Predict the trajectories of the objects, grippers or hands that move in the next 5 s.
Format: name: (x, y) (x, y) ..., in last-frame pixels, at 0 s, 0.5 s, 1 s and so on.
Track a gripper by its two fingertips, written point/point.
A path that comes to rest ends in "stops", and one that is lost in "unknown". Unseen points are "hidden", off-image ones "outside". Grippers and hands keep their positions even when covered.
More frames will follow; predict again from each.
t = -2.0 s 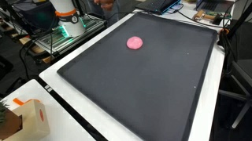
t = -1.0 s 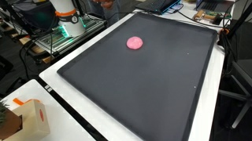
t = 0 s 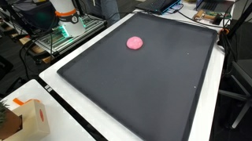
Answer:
gripper: outside outside outside outside (102, 7)/(104, 5) (107, 17)/(108, 15) (113, 24)/(114, 22) (120, 33)/(121, 31) (121, 40)/(122, 38) (124, 45)/(125, 43) (126, 44)/(127, 42)

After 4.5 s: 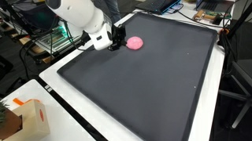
gripper: (124, 45)/(125, 44) (127, 43)/(128, 41) (131, 34)/(132, 32) (137, 24)/(138, 22) (139, 19)/(140, 18) (140, 19)/(141, 18) (141, 18)/(142, 17) (142, 14)/(142, 13) (142, 14)/(142, 14) (143, 19)/(144, 19) (142, 22)/(142, 22)

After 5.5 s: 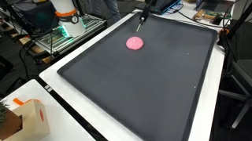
gripper: (141, 24)/(141, 24) (142, 26)/(142, 26) (142, 27)/(142, 27) (145, 28)/(145, 28) (148, 26)/(148, 26) (146, 19)/(146, 19) (141, 9)/(141, 9) (139, 1)/(139, 0) (139, 1)/(140, 0) (139, 1)/(140, 0) (138, 11)/(139, 10)

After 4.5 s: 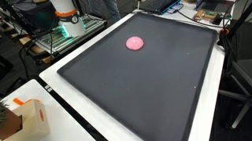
gripper: (139, 1)/(140, 0) (138, 12)/(138, 11) (138, 24)/(138, 23) (137, 30)/(138, 29) (138, 34)/(138, 32) (138, 35)/(138, 34) (138, 36)/(138, 35) (138, 36)/(138, 35) (138, 37)/(138, 35) (138, 36)/(138, 35) (139, 34)/(139, 32)

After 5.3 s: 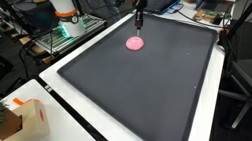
gripper: (139, 30)/(139, 28) (139, 20)/(140, 19) (139, 8)/(139, 7) (139, 1)/outside (139, 1)/(139, 0) (137, 6)/(138, 5) (134, 17)/(134, 15) (128, 30)/(128, 27) (128, 36)/(128, 34) (126, 40)/(126, 38) (125, 43)/(125, 41)

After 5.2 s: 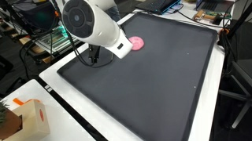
gripper: (124, 44)/(124, 42) (123, 47)/(123, 45) (124, 47)/(124, 45) (128, 44)/(128, 42) (132, 37)/(132, 34) (134, 26)/(134, 24) (139, 23)/(138, 21) (143, 24)/(143, 23) (143, 23)/(143, 22) stops

